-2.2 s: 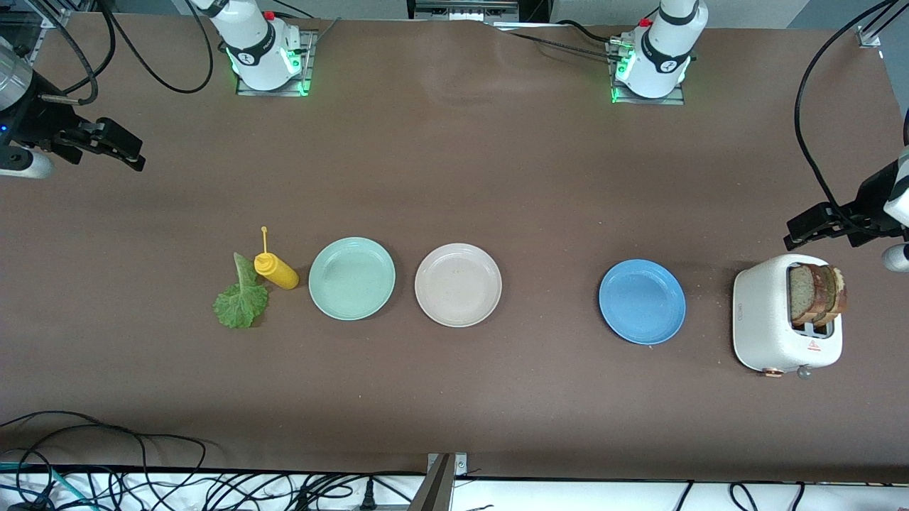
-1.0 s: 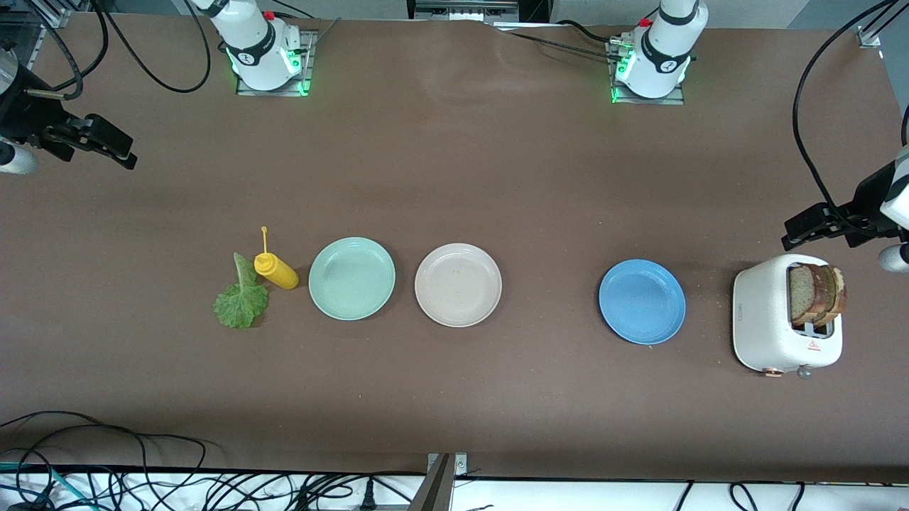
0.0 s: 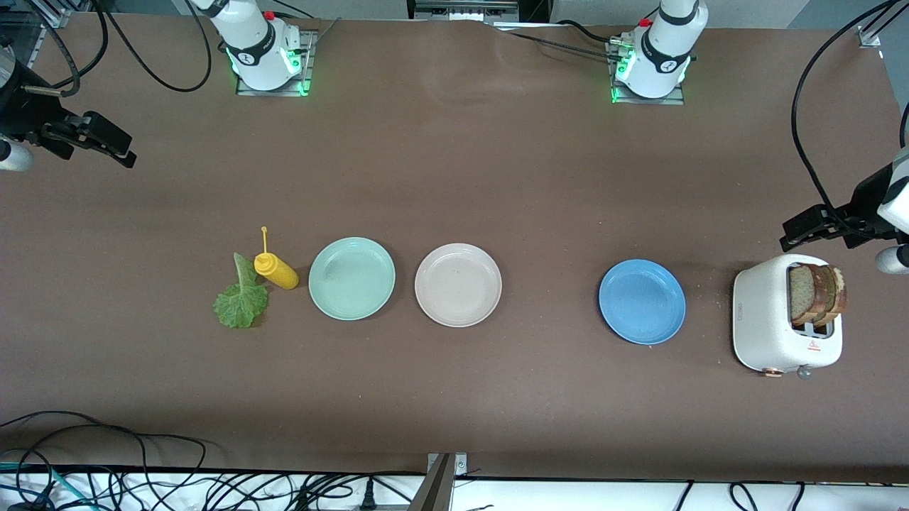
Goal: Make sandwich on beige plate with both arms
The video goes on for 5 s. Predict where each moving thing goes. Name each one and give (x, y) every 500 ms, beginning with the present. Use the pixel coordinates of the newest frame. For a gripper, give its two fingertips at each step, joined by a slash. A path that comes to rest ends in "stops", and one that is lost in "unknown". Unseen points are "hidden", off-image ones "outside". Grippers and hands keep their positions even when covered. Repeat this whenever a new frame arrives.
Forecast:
robot's left gripper: (785, 245)/(844, 242) (797, 246)/(856, 242) (794, 246)/(853, 242) (790, 242)/(849, 239) (788, 240)/(848, 236) (787, 239)/(847, 236) (786, 240)/(846, 236) (786, 240)/(844, 237) (786, 241)/(845, 237) (799, 248)/(856, 243) (821, 261)/(875, 261)

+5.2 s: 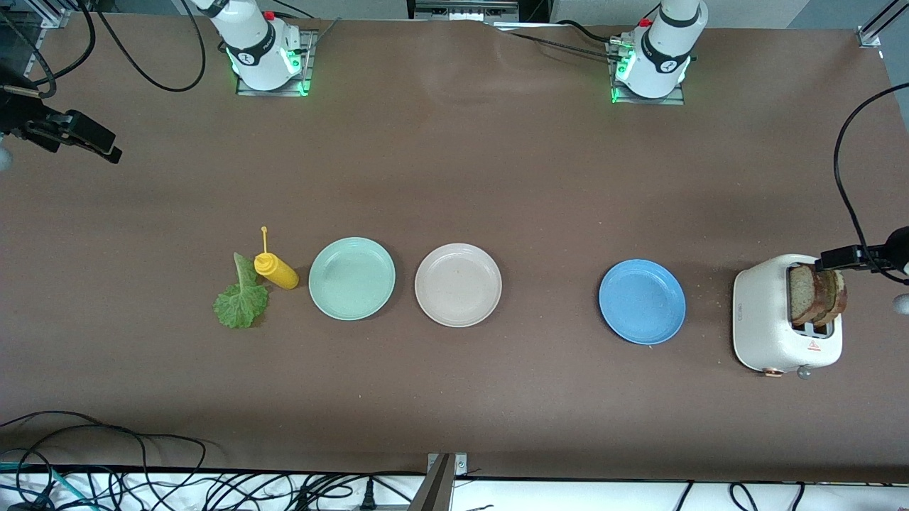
bread slice: (801, 294) (801, 294) (801, 294) (801, 294) (801, 294) (801, 294) (801, 294) (801, 294) (801, 294) (815, 296) (834, 285)
robot's left gripper: (818, 266)/(869, 267) (794, 272)/(840, 273) (787, 282)/(833, 284) (785, 285)/(832, 287) (789, 286)/(838, 289) (784, 287)/(833, 291) (777, 287)/(823, 291) (787, 287)/(821, 290) (799, 288)/(806, 289) (824, 292)/(831, 293) (850, 271)/(855, 271)

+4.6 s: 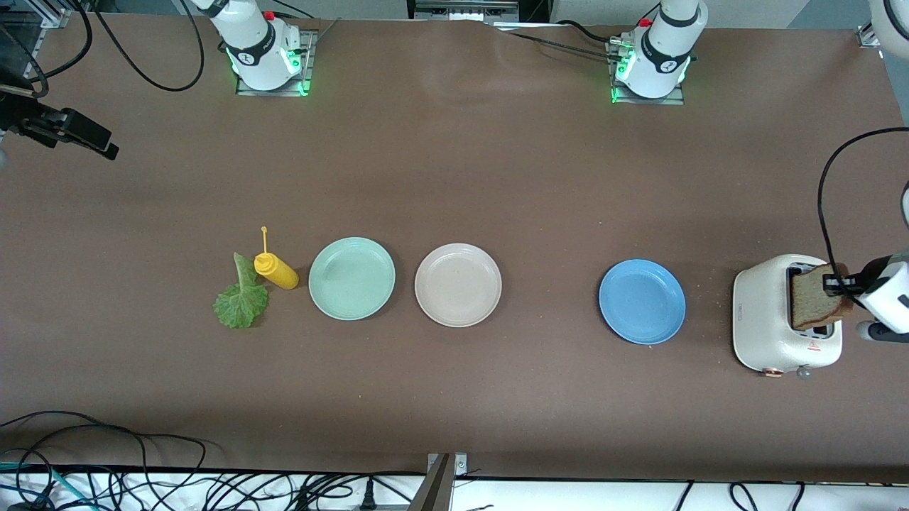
bread slice: (818, 297) (831, 282) (697, 274) (572, 288) (486, 305) (450, 301) (447, 296) (443, 292) (445, 289) (452, 287) (458, 285)
robot's left gripper: (831, 290)/(837, 290) (843, 267)/(848, 267) (709, 263)/(713, 262) (571, 272)/(575, 271) (478, 295)/(481, 294) (451, 291)/(454, 289) (444, 282)/(446, 280) (441, 279)/(444, 278) (436, 284)/(452, 274) (449, 276)/(481, 259) (472, 269)/(507, 255)

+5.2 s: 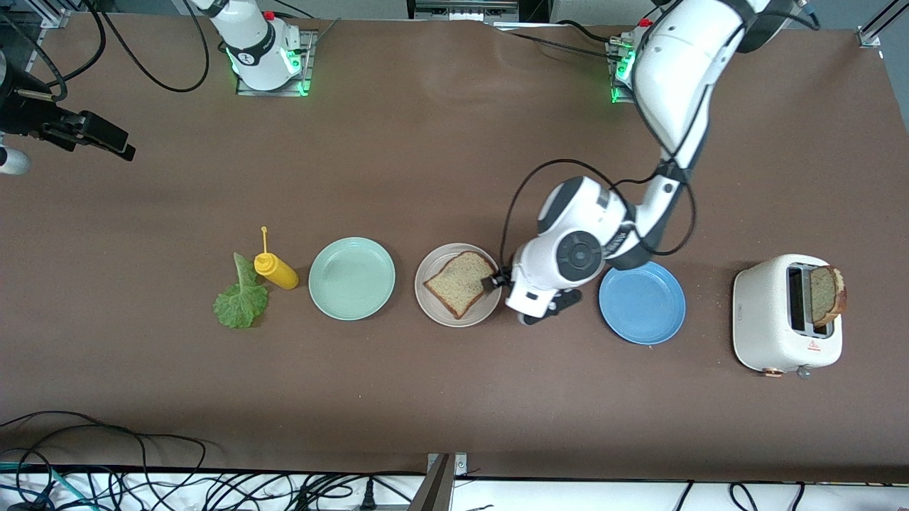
green lettuce leaf: (241, 297) (241, 297) (241, 297) (241, 297) (241, 297) (241, 297) (241, 297) (239, 301) (228, 302) (208, 288) (211, 263)
robot's left gripper: (489, 278)/(524, 263) (573, 300)/(612, 278) (670, 277)/(717, 261) (725, 278)/(775, 267) (746, 255)/(799, 250) (752, 236)/(806, 233) stops
robot's right gripper: (76, 146)/(130, 155) (85, 153)/(138, 161) (115, 186)/(166, 187) (146, 232)/(191, 228) (178, 248)/(217, 245) (209, 263)/(244, 262) (219, 268)/(250, 267) (236, 270)/(241, 270) (225, 271)/(226, 270) (190, 252)/(192, 251) (200, 218)/(202, 218)

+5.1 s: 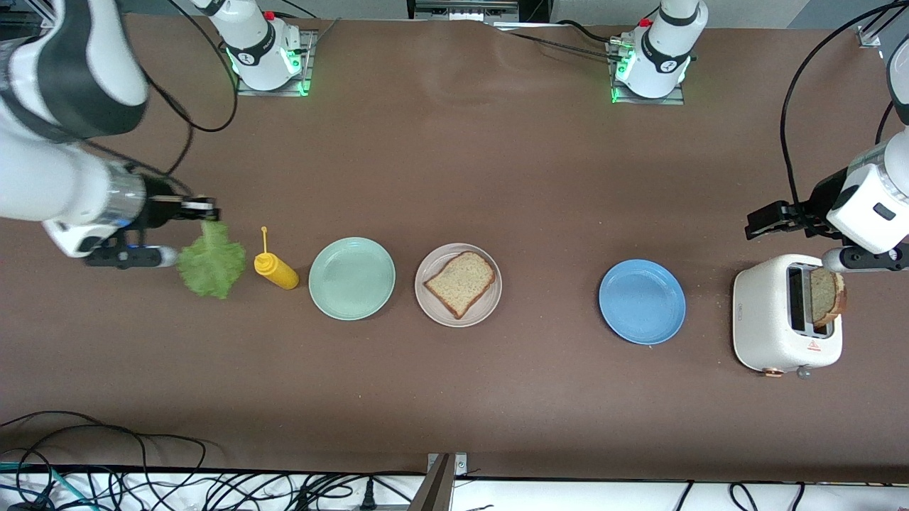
green lettuce leaf: (212, 260) (325, 248) (381, 266) (434, 280) (451, 289) stops
robot's left gripper: (749, 233)/(804, 231) (749, 234)/(803, 232) (748, 234)/(803, 232) (748, 235)/(802, 233) (748, 235)/(802, 233) (747, 235)/(802, 233) (756, 234)/(810, 234) (792, 237)/(854, 235) (794, 236)/(852, 234) (779, 237)/(834, 235) (775, 238)/(830, 236)
robot's right gripper: (217, 215)/(219, 215) (339, 203)/(340, 203) (416, 233)/(417, 233) (457, 250)/(458, 251) (474, 267)/(475, 268) (466, 262)/(485, 276) (417, 250)/(454, 264) (336, 252)/(380, 251) (240, 232)/(288, 219) (167, 246)/(209, 220) (161, 265)/(186, 231)

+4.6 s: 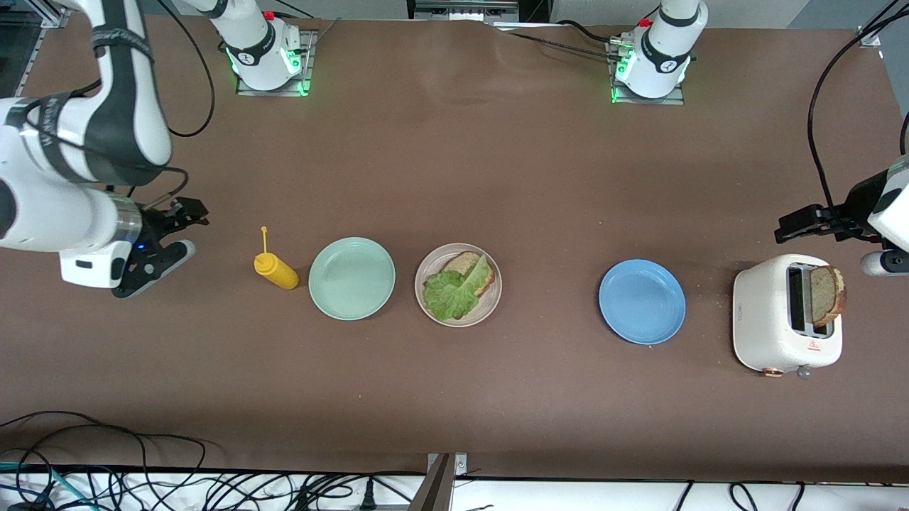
yellow mustard bottle: (277, 270) (277, 270) (277, 270) (277, 270) (277, 270) (277, 270) (279, 262) (272, 265) (269, 271) (302, 280) (342, 277)
robot's right gripper: (162, 249)/(202, 221) (164, 268)/(186, 233) (186, 280)/(194, 241) (217, 286)/(218, 246) (253, 286)/(254, 248) (278, 283)/(277, 246) (288, 271)/(287, 254) (281, 273)/(280, 268) (276, 271)/(276, 269) (306, 281)/(306, 279) (334, 280)/(334, 278)

